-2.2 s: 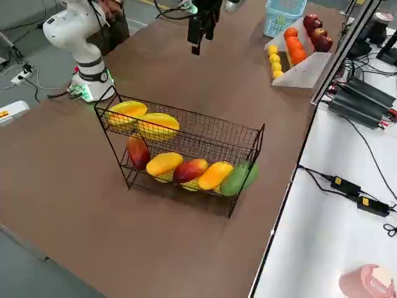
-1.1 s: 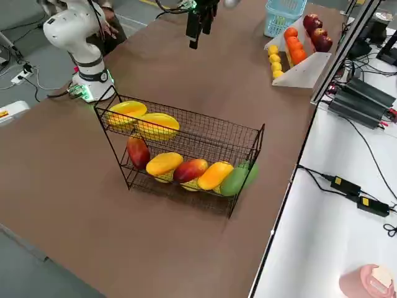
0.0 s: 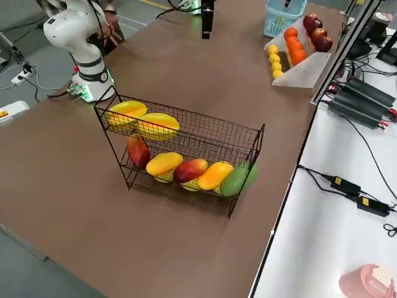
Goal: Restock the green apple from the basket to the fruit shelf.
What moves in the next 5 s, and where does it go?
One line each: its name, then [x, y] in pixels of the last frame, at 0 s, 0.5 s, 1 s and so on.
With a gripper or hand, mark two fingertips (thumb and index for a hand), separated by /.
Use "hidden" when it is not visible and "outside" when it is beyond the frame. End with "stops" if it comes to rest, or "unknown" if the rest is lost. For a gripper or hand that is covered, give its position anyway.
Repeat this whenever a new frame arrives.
human hand on the left: [110, 31]/[108, 38] [111, 32]/[108, 39] [111, 33]/[109, 39] [112, 34]/[109, 40] [113, 34]/[111, 40] [114, 34]/[112, 40] [116, 32]/[114, 38] [118, 29]/[116, 36] [125, 27]/[123, 34] [135, 25]/[134, 32] [137, 25]/[136, 32]
human hand on the right: [114, 30]/[120, 39] [114, 30]/[120, 40] [113, 31]/[119, 41] [113, 31]/[119, 42] [114, 30]/[119, 41] [115, 30]/[119, 40] [117, 29]/[121, 40] [120, 28]/[123, 40] [126, 24]/[131, 34] [135, 18]/[143, 24] [137, 18]/[145, 22]
robot's left gripper: [287, 4]/outside [281, 10]/[283, 5] [279, 13]/[280, 8] [276, 16]/[278, 11] [276, 17]/[279, 12] [278, 20]/[281, 14] [279, 21]/[282, 16] [280, 21]/[282, 16] [284, 14]/[286, 9] outside outside
robot's right gripper: [206, 38]/[206, 18] [220, 38]/[210, 18] [231, 44]/[213, 28] [241, 53]/[222, 39] [249, 54]/[230, 40] [260, 46]/[240, 36] [261, 43]/[240, 37] [256, 40]/[236, 33] [255, 33]/[235, 27] [261, 29]/[240, 25] [264, 28]/[244, 23]

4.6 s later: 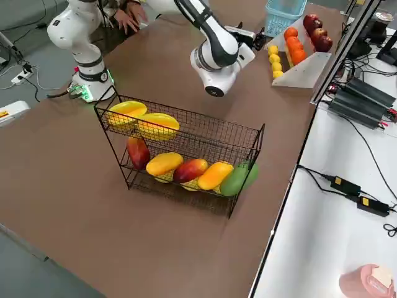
green apple: hidden hidden [283, 0] [266, 9] [257, 18] [250, 27] [245, 31] stops
human hand on the left: [137, 25]/[136, 32] [136, 25]/[136, 32] [136, 25]/[136, 32] [133, 25]/[135, 33] [128, 21]/[129, 27] [123, 15]/[122, 21] [121, 12]/[120, 18] [122, 12]/[122, 18] [124, 13]/[124, 19] [125, 14]/[126, 19] [126, 14]/[127, 20]
human hand on the right: [137, 17]/[146, 22] [137, 18]/[145, 23] [138, 18]/[145, 24] [136, 19]/[143, 25] [132, 17]/[137, 23] [127, 14]/[130, 20] [126, 13]/[129, 19] [128, 14]/[132, 19] stops
robot's left gripper: outside outside outside outside/[262, 4] [257, 14]/[250, 18] [251, 24]/[245, 27] [248, 24]/[242, 26] [247, 23]/[241, 26] [252, 21]/[244, 24] [264, 8]/[257, 7] outside
robot's right gripper: [263, 29]/[242, 24] [263, 30]/[244, 24] [259, 41]/[240, 34] [255, 40]/[237, 33] [253, 39]/[236, 32] [251, 41]/[234, 33] [251, 38]/[234, 30] [251, 35]/[235, 28] [249, 30]/[233, 24] [249, 37]/[233, 29] [252, 39]/[234, 31]

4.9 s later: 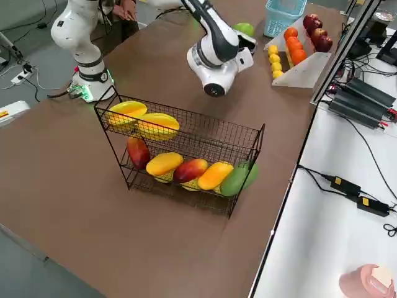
green apple: [243, 32] hidden hidden [236, 41] [227, 47] [218, 52] [212, 65] [206, 80] [203, 95] [205, 106] [207, 118]
human hand on the left: [126, 15]/[128, 20] [124, 13]/[126, 18] [120, 11]/[123, 16] [113, 8]/[115, 14] [112, 6]/[114, 12] [112, 4]/[113, 9] outside outside outside outside outside
human hand on the right: [130, 14]/[135, 20] [128, 12]/[133, 18] [124, 10]/[129, 16] [115, 8]/[120, 13] [116, 5]/[119, 10] [116, 2]/[119, 7] outside outside outside outside outside
robot's right gripper: [251, 39]/[234, 31] [254, 43]/[235, 36] [253, 50]/[233, 44] [251, 52]/[229, 46] [242, 62]/[221, 51] [227, 68]/[209, 54] [213, 69]/[193, 56] [209, 84]/[185, 73] [215, 113]/[190, 102] [216, 122]/[192, 110] [218, 132]/[193, 120]

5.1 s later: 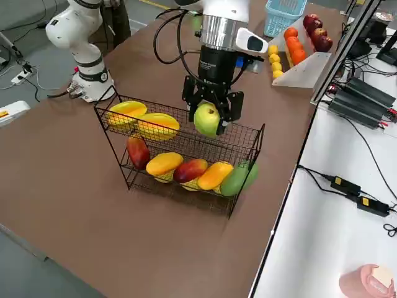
green apple: [208, 120] [210, 121] [222, 133] [231, 142] stops
robot's right gripper: [218, 133]/[194, 121] [221, 134]/[196, 123] [224, 134]/[196, 121] [222, 132]/[197, 117] [233, 101]/[208, 89] [250, 95]/[236, 81] [233, 70]/[241, 53] [204, 42]/[220, 28] [194, 48]/[210, 35] [198, 57]/[210, 44] [202, 49]/[213, 36]

